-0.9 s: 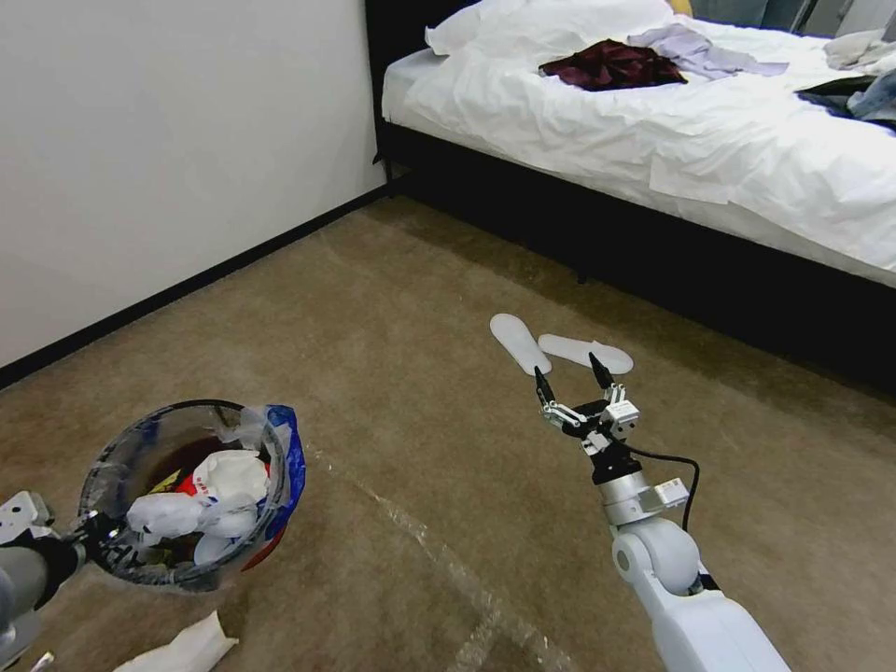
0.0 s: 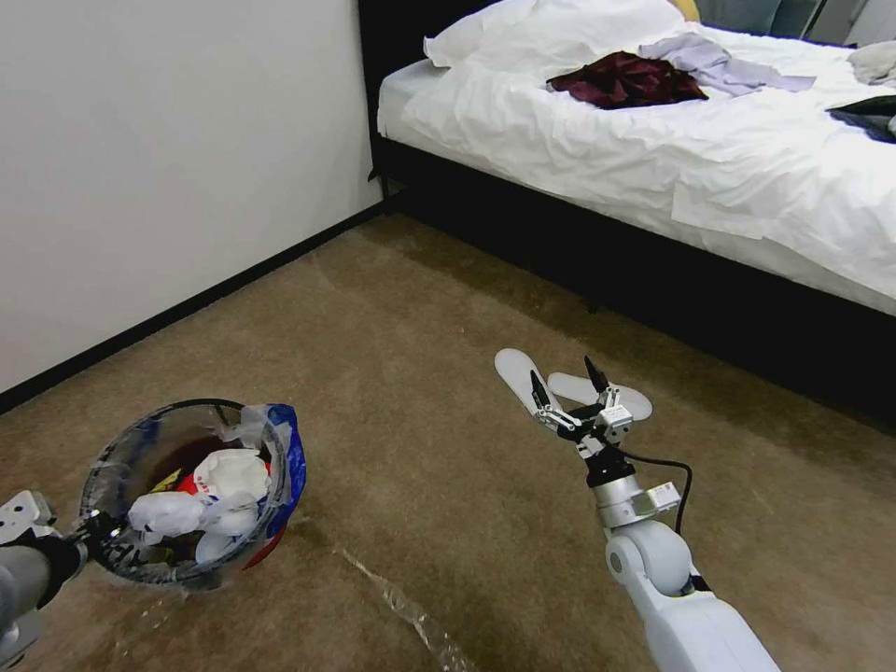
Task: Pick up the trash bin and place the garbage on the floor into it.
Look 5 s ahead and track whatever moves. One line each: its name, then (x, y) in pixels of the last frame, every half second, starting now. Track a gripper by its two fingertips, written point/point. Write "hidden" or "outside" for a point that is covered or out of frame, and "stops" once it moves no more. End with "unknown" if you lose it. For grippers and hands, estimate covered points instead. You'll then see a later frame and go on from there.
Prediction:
trash bin with plastic liner: (193, 494) (192, 491) (189, 487) (188, 482) (188, 478) (185, 476) stops
robot's left gripper: (123, 525)/(123, 524) (123, 523)/(123, 522) (122, 518)/(122, 518) (120, 513)/(120, 512) (120, 509)/(121, 509) (116, 505)/(116, 505) stops
robot's right gripper: (589, 360)/(535, 373) (595, 360)/(540, 372) (601, 351)/(546, 362) (605, 351)/(550, 362) (619, 349)/(563, 360) (618, 355)/(561, 366) (628, 362)/(570, 373) (632, 364)/(573, 375) (626, 367)/(568, 379) (616, 372)/(559, 384) (608, 375)/(552, 387)

